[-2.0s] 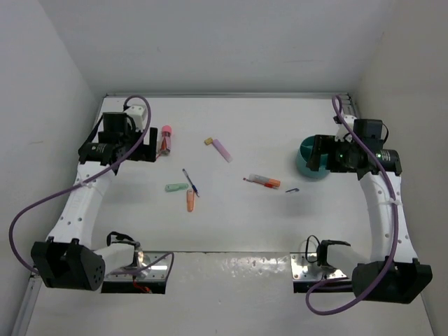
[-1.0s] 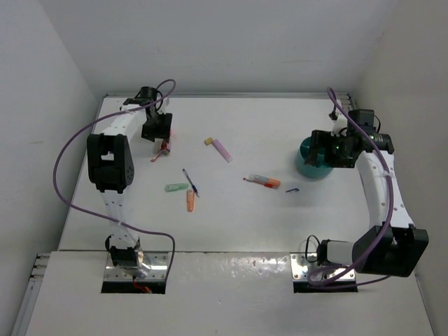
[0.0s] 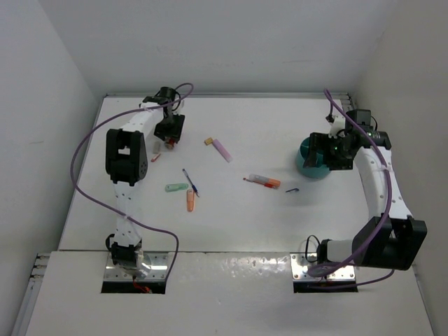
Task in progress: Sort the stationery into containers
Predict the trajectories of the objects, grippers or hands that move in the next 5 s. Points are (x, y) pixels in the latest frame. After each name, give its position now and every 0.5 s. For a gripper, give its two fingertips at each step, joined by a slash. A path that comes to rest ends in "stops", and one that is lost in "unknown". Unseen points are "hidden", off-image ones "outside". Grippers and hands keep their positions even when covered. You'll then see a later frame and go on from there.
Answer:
clear tube with pink cap: (170, 136) (172, 136) (182, 110) (227, 147) (246, 176) (248, 185) (241, 183) (237, 184) (237, 187) stops
left gripper: (163, 141)/(177, 142) (166, 143)/(180, 145) (177, 137)/(189, 128) (225, 173)/(218, 151) (237, 200)/(236, 173) (235, 207)/(239, 181) (228, 205)/(233, 179) (225, 205)/(229, 180) (226, 208)/(231, 182) (226, 209)/(231, 183) (223, 210)/(234, 183)
right gripper: (304, 167)/(311, 134) (302, 166)/(310, 133) (300, 132)/(313, 135) (283, 110)/(308, 126) (264, 141)/(270, 138) (261, 158)/(263, 149) (262, 172)/(262, 159) (259, 181)/(260, 166) (256, 180)/(256, 167) (253, 180)/(254, 172) (253, 181)/(255, 173)

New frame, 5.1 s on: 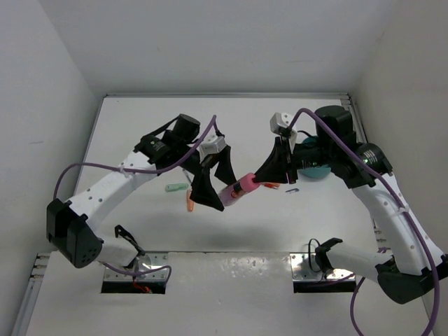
clear tube with pink cap: (238, 190) (253, 175) (306, 135) (324, 134) (325, 138) (324, 142) (322, 146) stops
left gripper: (222, 210)/(234, 183) (188, 143)/(198, 127) (176, 145)/(181, 111) (177, 146)/(182, 112) (179, 147)/(185, 115) (179, 150)/(187, 119) (177, 154)/(184, 125) (196, 165)/(205, 138) (215, 147)/(233, 148) (209, 151)/(236, 151) (212, 154)/(233, 154)
right gripper: (253, 181)/(255, 174) (263, 169)/(266, 163) (317, 133)/(311, 126) (333, 126)/(328, 122) (334, 130)/(328, 126) (331, 133)/(326, 131) (311, 131)/(326, 128) (293, 145)/(311, 143) (289, 149)/(307, 146) stops

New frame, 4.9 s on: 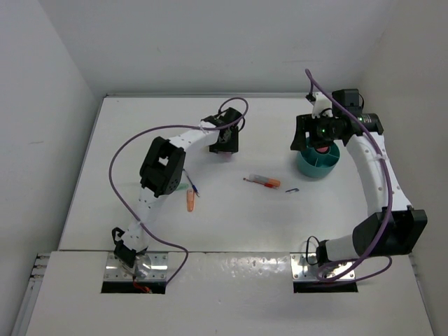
lilac highlighter: (223, 149) (218, 160) (236, 154) (246, 153) (250, 152) (279, 144) (308, 141) (311, 147) (307, 152) stops
left gripper: (212, 152)/(235, 152) (212, 165)/(222, 165) (230, 166)/(238, 159) (237, 166)/(246, 159) (241, 164)/(251, 157) (240, 164)/(249, 155) (240, 167)/(249, 159) (238, 170)/(247, 164) (237, 174)/(248, 171) (243, 177)/(255, 176) (253, 178)/(266, 178)
right gripper: (291, 149)/(309, 146) (286, 149)/(304, 147) (269, 139)/(284, 142) (257, 137)/(269, 142) (252, 139)/(261, 145) (279, 135)/(288, 139) (305, 135)/(313, 138) (306, 140)/(314, 140) (299, 134)/(312, 133) (296, 132)/(313, 130) (298, 134)/(316, 134)

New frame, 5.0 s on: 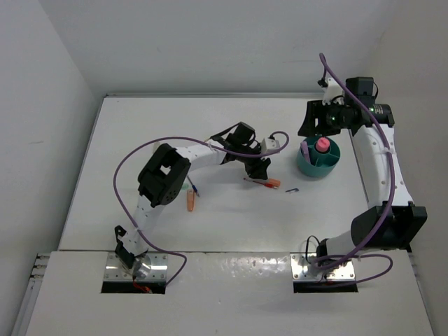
grey highlighter with orange cap: (265, 181) (265, 181) (265, 180) (266, 167) (267, 154) (269, 144) (269, 144) (272, 143) (301, 137) (310, 148) (309, 151)
red pen: (260, 183) (260, 183) (260, 185) (257, 193) (253, 202) (251, 208) stops
left gripper: (253, 178)/(266, 178) (251, 180)/(263, 179) (251, 181)/(262, 179) (253, 172)/(262, 169) (254, 163)/(261, 159) (256, 156)/(262, 152) (257, 157)/(262, 153) (248, 163)/(263, 156) (235, 160)/(248, 153) (232, 161)/(244, 155) (221, 162)/(232, 156)
right gripper: (298, 134)/(316, 134) (300, 136)/(317, 136) (299, 136)/(317, 136) (293, 135)/(310, 138) (287, 134)/(303, 140) (278, 133)/(292, 142) (271, 137)/(283, 144) (269, 139)/(276, 144) (298, 131)/(306, 135) (305, 143)/(313, 144) (299, 150)/(310, 149)

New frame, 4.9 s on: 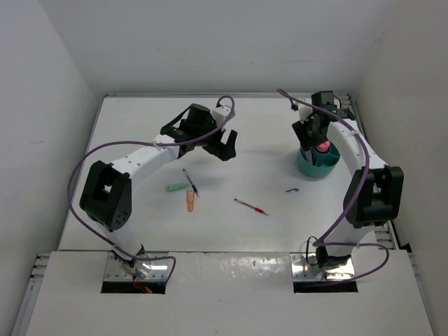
small red pen cap: hidden hidden (156, 158) (156, 158) (156, 158) (155, 158) (163, 161) (203, 135) (219, 129) (228, 128) (229, 128)
left gripper: (224, 160)/(235, 155) (205, 170)/(215, 164) (161, 155)/(169, 135) (146, 153)/(155, 148) (150, 158)/(156, 159) (152, 158)/(157, 159) (160, 162)/(164, 161) (200, 140)/(203, 136) (217, 134)/(219, 130) (227, 132)/(230, 128) (227, 131)/(230, 128)
right gripper: (302, 147)/(314, 146) (285, 161)/(295, 163) (278, 179)/(288, 179) (275, 181)/(284, 181) (274, 179)/(283, 179) (273, 175)/(282, 175) (270, 167)/(280, 168) (249, 129)/(259, 132) (238, 122)/(245, 126) (228, 122)/(233, 127) (229, 124)/(231, 127)

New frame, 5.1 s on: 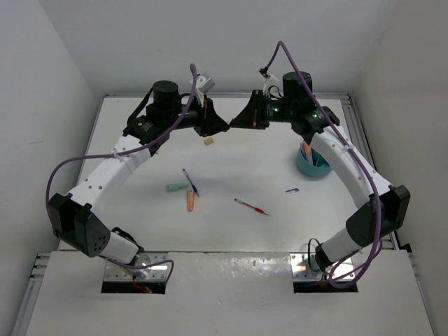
small red pen cap: (229, 127) (230, 129) (232, 132) (233, 136) (230, 140) (230, 142) (233, 144) (234, 144) (231, 141) (210, 129) (192, 129)
left gripper: (227, 131)/(230, 127) (229, 132)/(232, 129) (233, 146)/(235, 138) (238, 160)/(238, 147) (238, 160)/(238, 151) (237, 158)/(237, 151) (236, 156)/(236, 150) (235, 155)/(235, 149) (230, 150)/(230, 145) (209, 139)/(209, 136) (192, 138)/(193, 135)
right gripper: (229, 125)/(231, 127) (230, 123)/(233, 125) (233, 125)/(235, 128) (235, 128)/(237, 130) (231, 133)/(232, 136) (233, 134)/(234, 138) (234, 136)/(236, 139) (236, 137)/(237, 140) (239, 144)/(243, 147) (252, 165)/(263, 167) (249, 196)/(257, 197)

